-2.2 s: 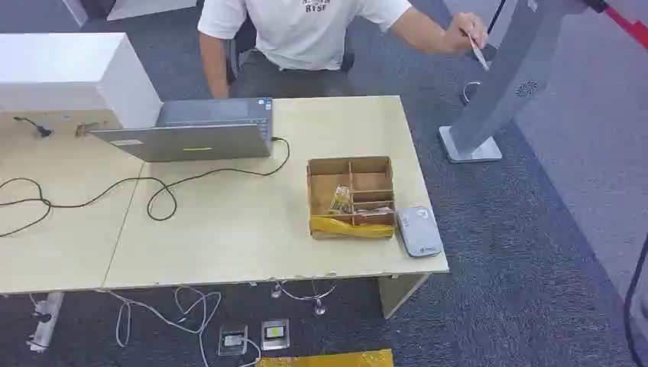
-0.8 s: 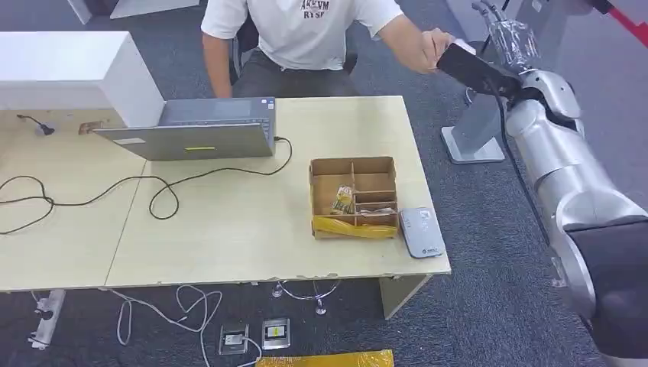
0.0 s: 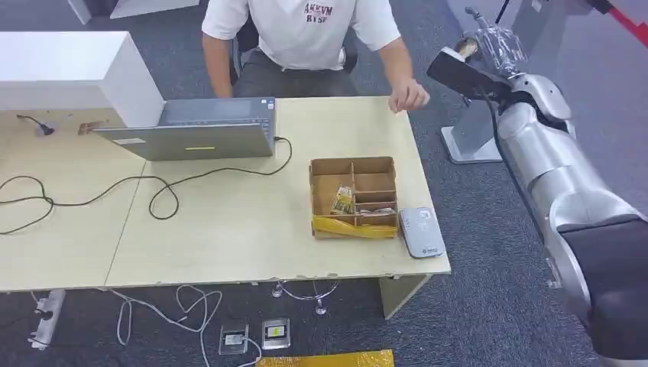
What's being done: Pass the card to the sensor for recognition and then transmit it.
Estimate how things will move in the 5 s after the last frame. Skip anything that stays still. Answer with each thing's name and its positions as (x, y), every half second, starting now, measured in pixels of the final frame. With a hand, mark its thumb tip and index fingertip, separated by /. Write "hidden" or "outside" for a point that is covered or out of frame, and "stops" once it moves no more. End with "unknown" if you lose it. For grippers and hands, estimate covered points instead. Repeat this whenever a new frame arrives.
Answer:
printed card: (467, 49) (460, 72) (455, 125) (450, 159) (445, 181) (439, 192) (434, 203) (431, 212) (427, 218) (427, 213) (433, 163)
five-fingered robot hand: (465, 54)/(467, 40) (458, 77)/(458, 63) (452, 129)/(452, 115) (447, 163)/(448, 149) (441, 186)/(442, 172) (436, 198)/(437, 183) (431, 208)/(432, 194) (428, 217)/(428, 203) (425, 223)/(424, 209) (424, 218)/(423, 204) (430, 169)/(429, 155)
human hand on the right: (394, 111)/(410, 107) (392, 138)/(404, 141) (395, 143)/(418, 150) (395, 141)/(416, 147) (395, 139)/(415, 146) (393, 137)/(415, 144) (392, 135)/(415, 142) (392, 134)/(414, 141) (391, 133)/(413, 140) (391, 133)/(413, 140) (386, 111)/(402, 123)

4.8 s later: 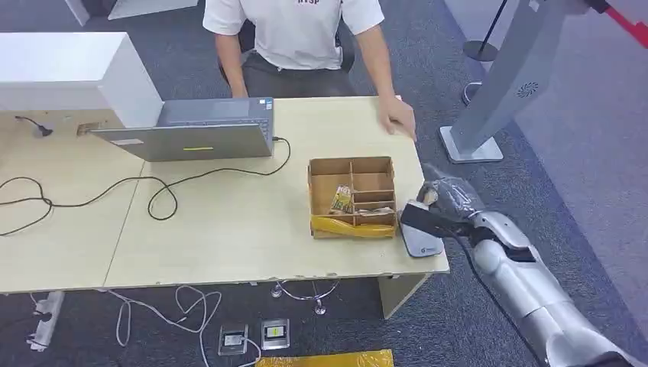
printed card: (429, 199) (439, 109) (412, 95) (386, 101) (372, 126) stops
five-fingered robot hand: (426, 205)/(425, 191) (435, 116)/(434, 101) (410, 101)/(407, 85) (390, 96)/(389, 61) (381, 102)/(391, 45) (390, 129)/(406, 77) (403, 180)/(414, 124) (403, 203)/(413, 149) (396, 219)/(403, 165) (381, 225)/(384, 169) (370, 230)/(371, 174)
human hand on the right: (391, 133)/(413, 139) (379, 79)/(386, 100) (378, 85)/(390, 94) (375, 99)/(388, 100) (374, 116)/(384, 118) (387, 126)/(400, 129) (398, 135)/(414, 138) stops

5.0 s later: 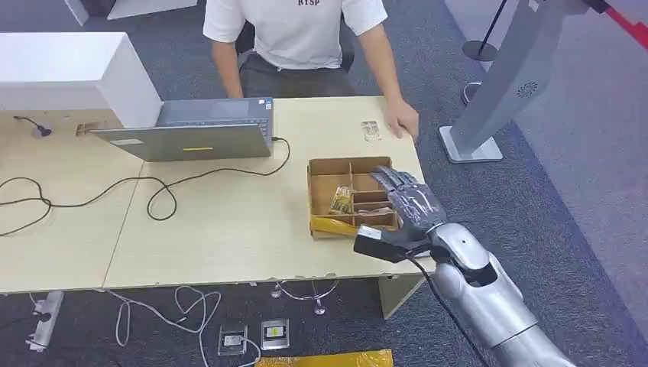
pale card: (375, 211) (375, 211) (375, 211) (374, 213) (373, 214) (376, 185) (384, 120) (393, 54) (387, 26) (368, 46) (364, 54)
five-fingered robot hand: (370, 230)/(371, 174) (364, 231)/(363, 176) (364, 233)/(364, 182) (370, 225)/(368, 202) (368, 219)/(364, 209) (373, 190)/(369, 179) (383, 126)/(381, 114) (393, 62)/(392, 48) (388, 33)/(386, 18) (369, 54)/(364, 36) (364, 61)/(359, 42)
human hand on the right: (399, 137)/(414, 138) (399, 137)/(414, 138) (399, 137)/(414, 138) (399, 137)/(414, 138) (399, 136)/(414, 137) (398, 130)/(413, 133) (394, 117)/(412, 126) (391, 105)/(410, 119) (381, 76)/(398, 88) (365, 50)/(379, 55) (360, 59)/(374, 65)

